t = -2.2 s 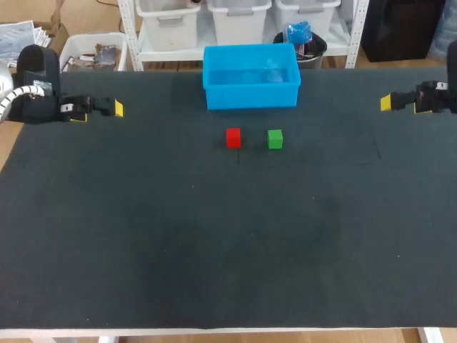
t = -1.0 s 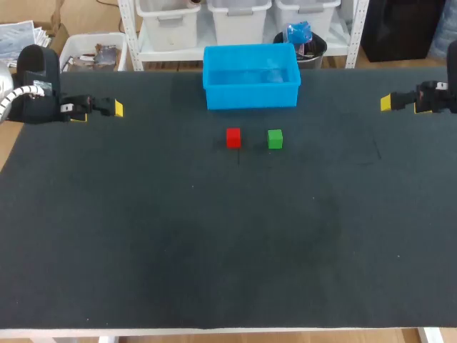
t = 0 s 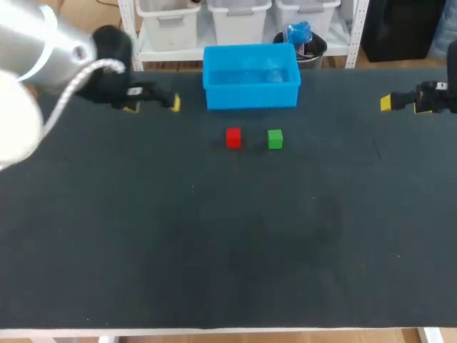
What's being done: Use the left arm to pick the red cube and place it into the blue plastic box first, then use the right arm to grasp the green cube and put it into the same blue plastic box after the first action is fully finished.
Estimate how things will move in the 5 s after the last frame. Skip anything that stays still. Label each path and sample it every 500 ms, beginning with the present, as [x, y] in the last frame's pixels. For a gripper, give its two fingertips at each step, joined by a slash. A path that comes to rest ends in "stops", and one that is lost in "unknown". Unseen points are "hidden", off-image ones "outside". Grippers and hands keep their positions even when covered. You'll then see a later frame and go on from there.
red cube: [233, 138] [233, 138] [233, 138] [233, 138] [233, 138] [233, 138] [233, 138] [233, 138] [231, 136] [228, 126] [224, 103]
robot's left gripper: [135, 108]/[173, 108] [160, 98]/[201, 99] [166, 99]/[209, 100] [193, 105]/[234, 103] [206, 117]/[246, 116] [211, 128]/[250, 127] [212, 137]/[250, 135] [211, 139]/[248, 137] [222, 143]/[235, 142] [224, 131]/[237, 131] [215, 104]/[229, 103]

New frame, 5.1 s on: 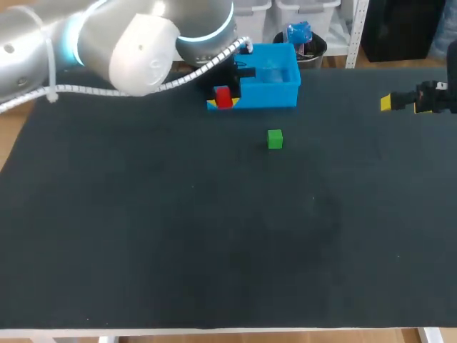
red cube: [224, 98] [216, 95] [208, 90] [208, 78] [215, 62] [222, 60] [226, 62] [231, 78] [233, 87] stops
robot's left gripper: [215, 103]/[229, 102] [208, 98]/[222, 98] [202, 92]/[214, 93] [202, 80]/[214, 81] [210, 62]/[221, 63] [218, 59]/[229, 60] [222, 65]/[233, 65] [225, 66]/[237, 67] [216, 61]/[248, 63] [216, 46]/[249, 49] [200, 52]/[235, 56]

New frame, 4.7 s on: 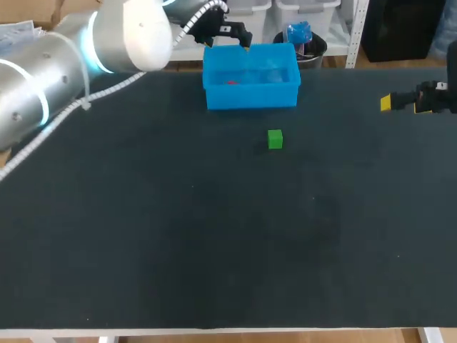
robot's left gripper: [211, 45]/[245, 49] [191, 59]/[226, 64] [165, 88]/[202, 94] [140, 119]/[176, 128] [130, 135]/[162, 148] [124, 144]/[152, 162] stops
robot's right gripper: [385, 107]/[417, 109] [385, 107]/[417, 109] [385, 107]/[417, 109] [385, 107]/[417, 109] [385, 107]/[417, 109] [385, 107]/[417, 109] [384, 107]/[416, 107] [351, 103]/[388, 100] [322, 110]/[364, 103] [320, 110]/[363, 100] [313, 110]/[358, 106]

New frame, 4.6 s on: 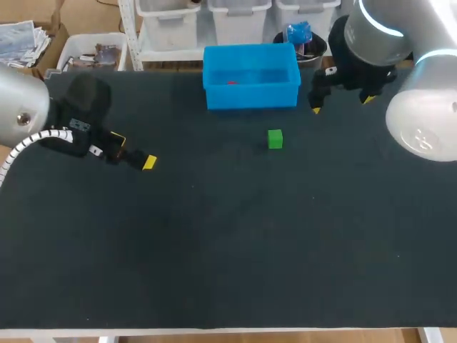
green cube: [275, 139] [275, 139] [275, 139] [275, 139] [275, 139] [275, 139] [275, 139] [275, 139] [275, 139] [277, 138] [279, 124]
robot's right gripper: [319, 110]/[363, 101] [309, 109]/[354, 106] [282, 107]/[326, 106] [267, 117]/[309, 115] [264, 128]/[304, 127] [261, 136]/[300, 134] [259, 140]/[297, 138] [260, 140]/[297, 138] [260, 142]/[297, 140] [270, 143]/[283, 142] [271, 129]/[284, 128]

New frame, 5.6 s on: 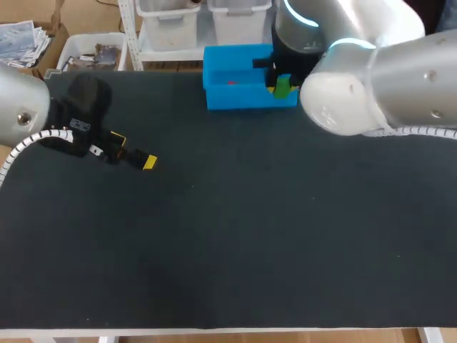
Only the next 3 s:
green cube: [282, 88] [283, 78] [284, 74] [277, 67] [270, 62] [266, 62] [267, 66]
robot's right gripper: [275, 92]/[289, 91] [277, 82]/[291, 82] [276, 75]/[290, 74] [270, 66]/[283, 66] [262, 61]/[274, 62] [259, 62]/[271, 63] [260, 66]/[271, 67]

